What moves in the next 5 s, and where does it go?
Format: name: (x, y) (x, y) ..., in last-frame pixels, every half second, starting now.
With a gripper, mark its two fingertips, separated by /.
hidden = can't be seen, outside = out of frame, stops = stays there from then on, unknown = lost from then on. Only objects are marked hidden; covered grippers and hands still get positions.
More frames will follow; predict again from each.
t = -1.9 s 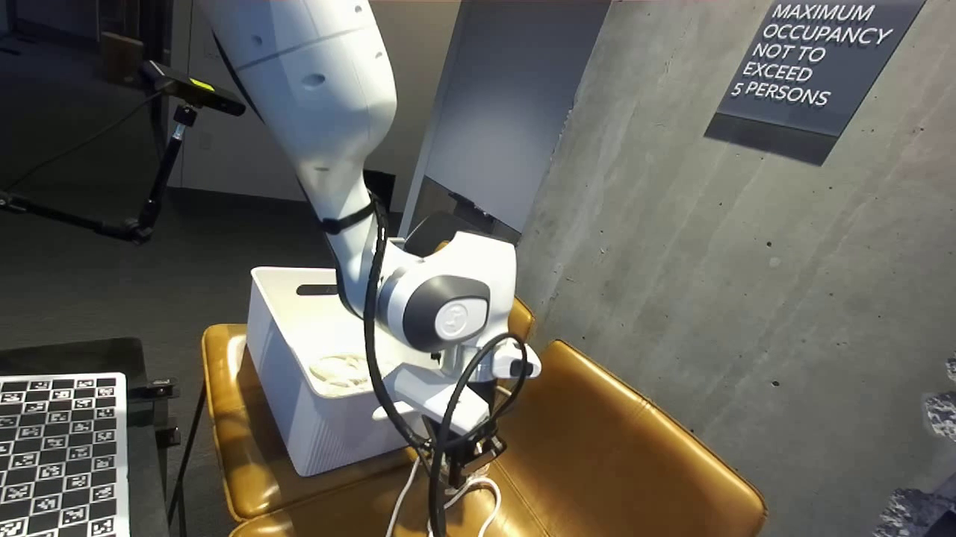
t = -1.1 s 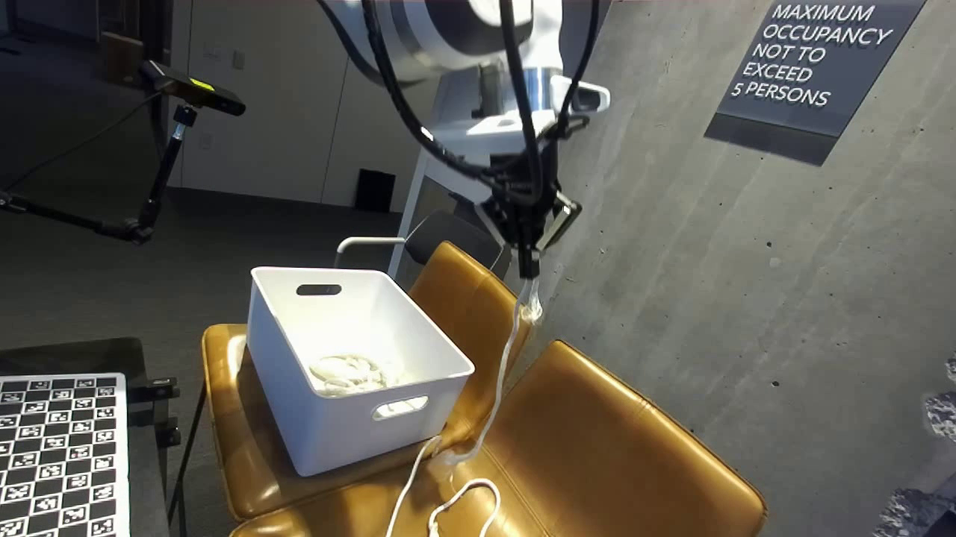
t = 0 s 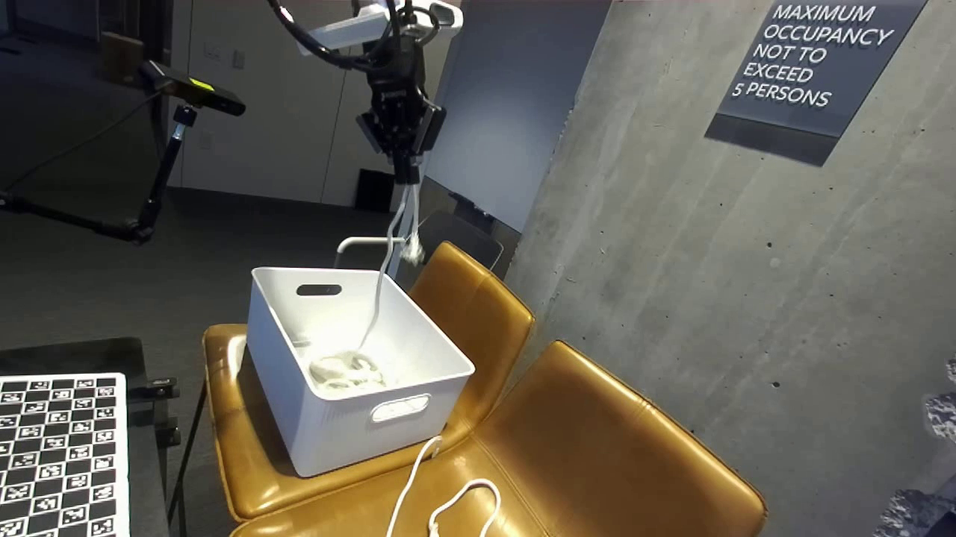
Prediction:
short white knotted rope: (391, 265) (350, 373) stops
long white rope: (438, 504) (438, 504) (438, 504) (438, 504) (438, 504) (438, 504) (438, 504) (438, 504) (438, 505) (445, 508) (459, 493)
gripper: (415, 183)/(406, 183) (423, 253)/(387, 248) (479, 374)/(427, 346) (485, 474)/(443, 422) outside/(425, 487) outside/(431, 535) outside outside outside outside (517, 479)/(517, 479)

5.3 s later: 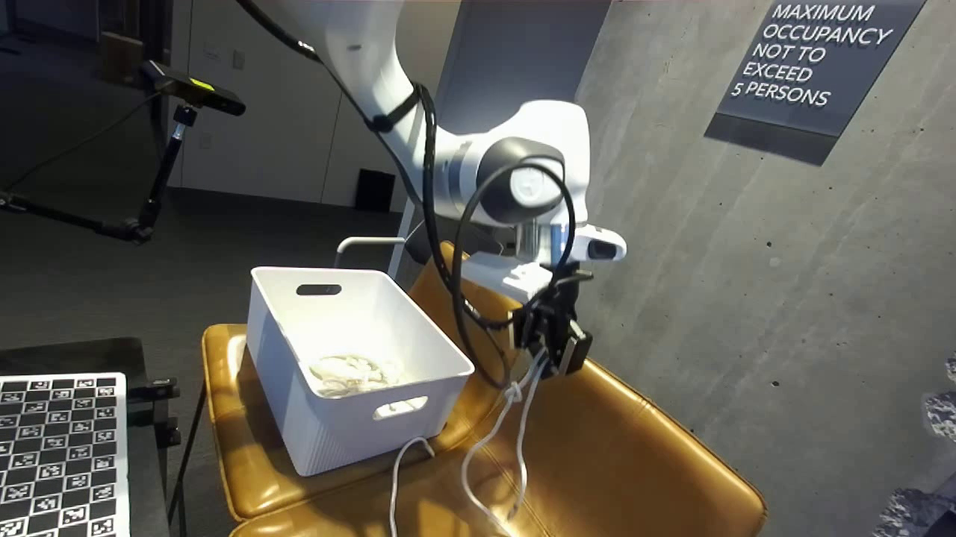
long white rope: (478, 464) (457, 393) (435, 423) (423, 442) stops
gripper: (548, 381)/(548, 381) (530, 228)/(530, 228) (442, 107)/(442, 107) (402, 113)/(402, 113) (445, 216)/(425, 213) (514, 369)/(481, 337) (481, 453)/(471, 407) (449, 467)/(449, 424) (460, 461)/(458, 420) (454, 472)/(453, 430) (444, 477)/(443, 450)

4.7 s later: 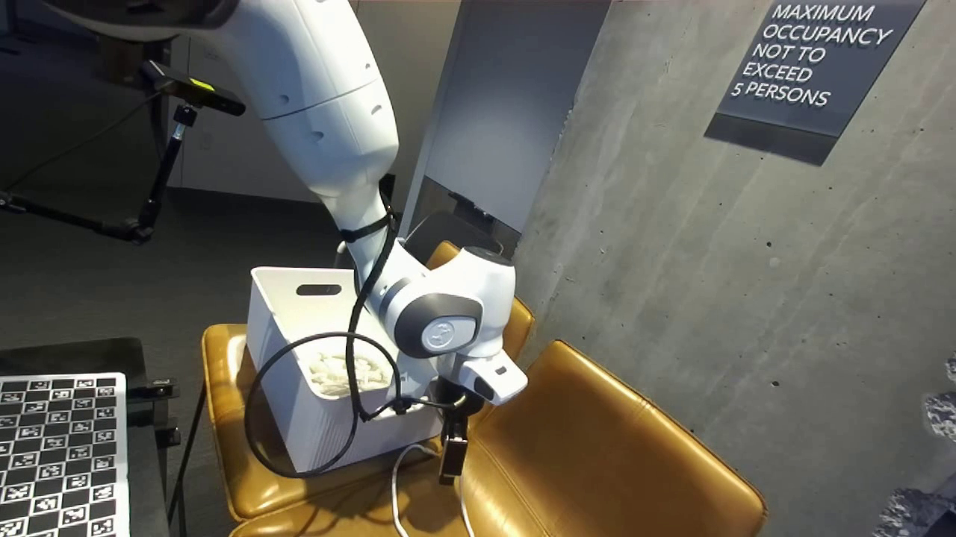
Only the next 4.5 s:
long white rope: (423, 442) (422, 442) (417, 442) (404, 411) (401, 319) (374, 243) (346, 245) (334, 275) (340, 326) (345, 359)
gripper: (447, 481)/(446, 441) (444, 472)/(444, 456) (429, 457)/(429, 455) (426, 380)/(425, 379) (444, 228)/(443, 227) (393, 83)/(392, 83) (348, 65)/(347, 64) (381, 148)/(380, 148) (389, 172)/(377, 166) (383, 179)/(360, 168)

